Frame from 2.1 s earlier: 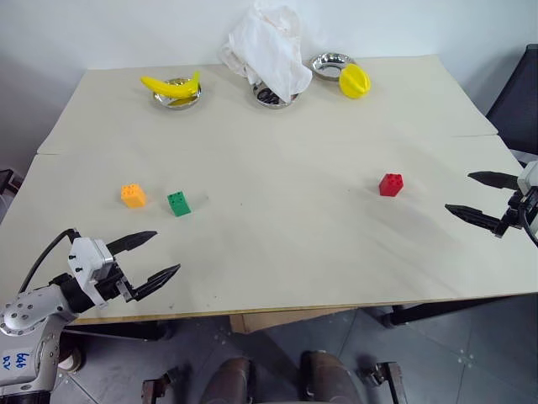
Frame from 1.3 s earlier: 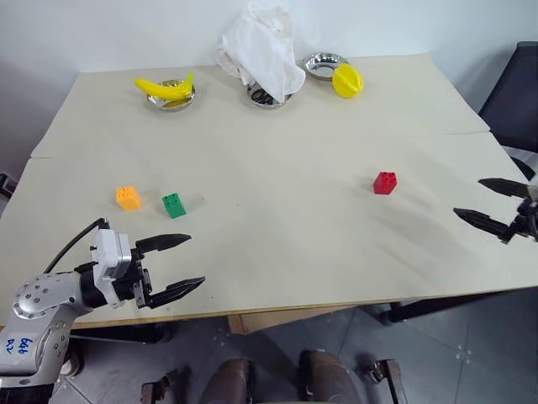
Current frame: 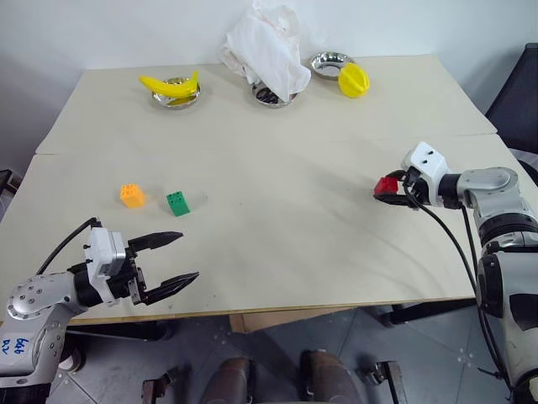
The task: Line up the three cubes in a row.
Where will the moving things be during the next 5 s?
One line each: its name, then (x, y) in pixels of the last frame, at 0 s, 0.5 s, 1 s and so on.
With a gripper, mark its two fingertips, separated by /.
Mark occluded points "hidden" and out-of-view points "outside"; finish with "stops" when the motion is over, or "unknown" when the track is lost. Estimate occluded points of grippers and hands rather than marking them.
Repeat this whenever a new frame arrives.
red cube: (386, 188) (365, 192) (333, 201) (326, 212) (325, 213) (323, 214) (323, 214) (330, 215) (335, 216) stops
green cube: (177, 204) (177, 204) (177, 204) (177, 204) (177, 204) (178, 204) (178, 204) (185, 202) (191, 199) (188, 200) (199, 199)
orange cube: (132, 196) (131, 196) (130, 196) (131, 196) (132, 196) (133, 195) (132, 196) (140, 193) (147, 190) (143, 190) (147, 188)
left gripper: (183, 234)/(199, 273) (179, 238)/(196, 277) (172, 243)/(189, 280) (169, 242)/(189, 278) (170, 241)/(190, 275) (171, 239)/(191, 273) (150, 240)/(175, 270) (117, 246)/(150, 266) (114, 239)/(151, 249) (172, 195)/(208, 197) (189, 196)/(214, 199)
right gripper: (384, 177)/(373, 196) (362, 180)/(357, 198) (326, 189)/(326, 208) (319, 200)/(320, 220) (319, 201)/(319, 222) (319, 202)/(317, 225) (343, 189)/(338, 224) (378, 186)/(367, 223) (394, 194)/(379, 231) (384, 195)/(372, 233) (387, 203)/(375, 240)

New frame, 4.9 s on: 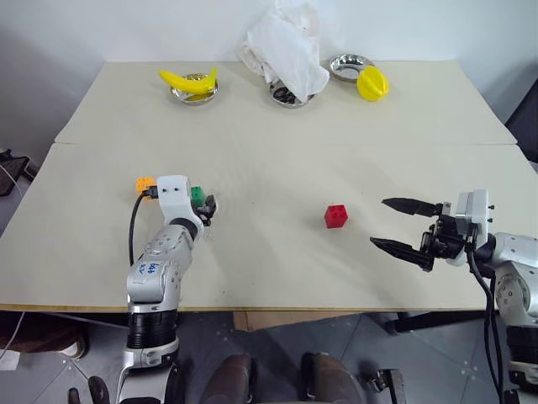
green cube: (195, 198) (213, 206) (270, 219) (289, 219) (293, 218) (289, 217) stops
orange cube: (147, 189) (148, 188) (149, 187) (150, 187) (152, 186) (146, 188) (144, 189) (142, 189) (145, 188) (181, 187) (251, 230)
left gripper: (183, 194)/(212, 195) (210, 200)/(225, 212) (272, 211)/(277, 228) (289, 207)/(294, 229) (290, 197)/(296, 226) (243, 191)/(255, 216) (183, 189)/(207, 201) (124, 186)/(159, 186) (129, 187)/(162, 187) (174, 184)/(190, 193) (250, 221)/(255, 240)
right gripper: (382, 201)/(370, 238) (408, 209)/(395, 247) (436, 227)/(420, 266) (438, 232)/(421, 272) (427, 233)/(412, 273) (409, 224)/(396, 265) (394, 212)/(382, 253) (378, 199)/(368, 241) (368, 199)/(358, 243) (393, 218)/(379, 260) (418, 244)/(400, 283)

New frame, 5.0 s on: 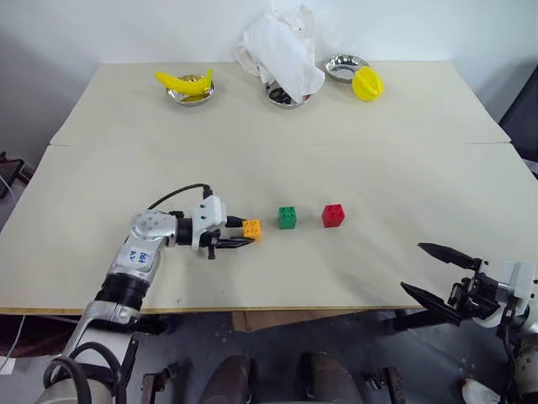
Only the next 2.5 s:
orange cube: (251, 230) (247, 219) (238, 217) stops
left gripper: (250, 221)/(255, 240) (246, 211)/(249, 228) (237, 210)/(241, 226) (238, 210)/(241, 226) (239, 201)/(243, 229) (225, 200)/(229, 232)

